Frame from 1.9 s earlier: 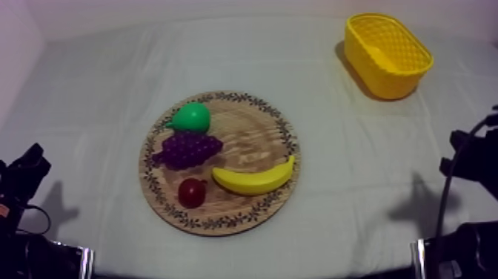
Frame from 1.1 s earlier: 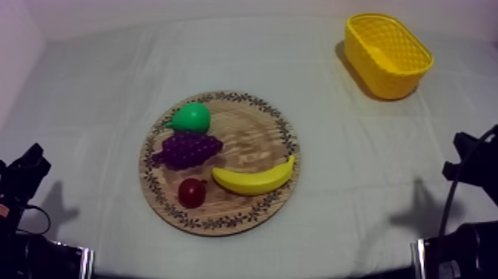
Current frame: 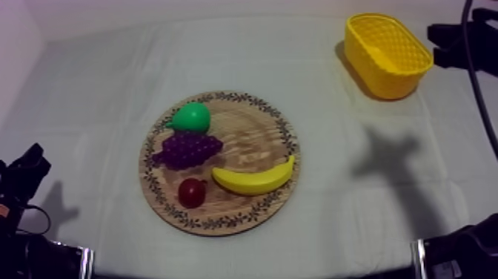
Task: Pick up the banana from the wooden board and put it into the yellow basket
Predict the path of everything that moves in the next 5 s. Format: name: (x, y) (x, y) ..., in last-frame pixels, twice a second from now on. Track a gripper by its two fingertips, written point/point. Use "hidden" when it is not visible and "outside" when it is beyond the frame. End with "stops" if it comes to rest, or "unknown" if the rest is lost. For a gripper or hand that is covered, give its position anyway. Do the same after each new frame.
robot's right gripper: (432, 34)/(433, 33) (375, 41)/(375, 40) (343, 90)/(343, 90) (336, 137)/(336, 136) (304, 160)/(304, 159) (297, 175)/(297, 174) (301, 179)/(301, 178) (314, 166)/(314, 165) (381, 122)/(382, 121) (440, 134)/(441, 134) (444, 143)/(444, 143)

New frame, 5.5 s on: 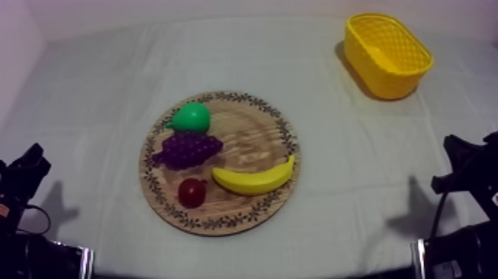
robot's right gripper: (447, 140)/(448, 139) (450, 143)/(451, 143) (450, 140)/(450, 140) (451, 135)/(451, 135) (436, 68)/(437, 67) (383, 39)/(384, 37) (341, 88)/(341, 85) (311, 145)/(310, 141) (302, 153)/(301, 149) (304, 152)/(303, 148) (298, 163)/(297, 160)

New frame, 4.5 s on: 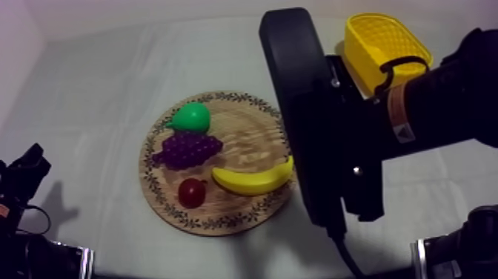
robot's right gripper: (304, 151)/(303, 148) (298, 164)/(297, 160) (298, 164)/(297, 161) (298, 169)/(296, 165) (303, 181)/(297, 163) (313, 207)/(283, 126) (311, 207)/(280, 127) (302, 210)/(275, 137) (283, 200)/(262, 135) (271, 201)/(254, 145) (262, 198)/(248, 147)

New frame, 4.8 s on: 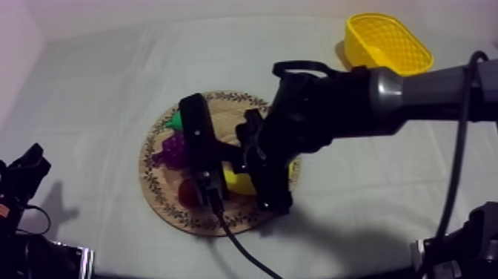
yellow banana: (254, 180) (253, 178) (254, 171) (258, 156) (262, 141) (302, 47) (372, 14) (407, 19) (402, 34) (390, 49) (385, 61)
round wooden board: (220, 163) (220, 163) (222, 164) (226, 166) (230, 168) stops
purple grapes: (188, 150) (188, 150) (189, 151) (193, 154) (197, 156) stops
small red apple: (191, 192) (191, 192) (194, 194) (199, 197) (204, 200) (195, 190) (194, 189) (199, 195) stops
robot's right gripper: (265, 200)/(249, 146) (261, 194)/(248, 146) (260, 184)/(253, 157) (267, 186)/(262, 165) (269, 152)/(265, 130) (297, 63)/(298, 41) (371, 24)/(377, 7) (402, 26)/(410, 13) (389, 44)/(396, 32) (381, 44)/(391, 30) (400, 27)/(402, 25)

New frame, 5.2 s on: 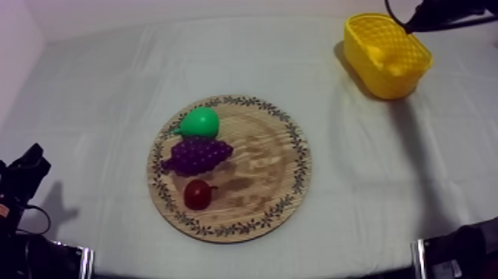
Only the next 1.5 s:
robot's right gripper: (415, 22)/(415, 22) (459, 57)/(460, 57) (455, 125)/(456, 125) (463, 143)/(463, 143)

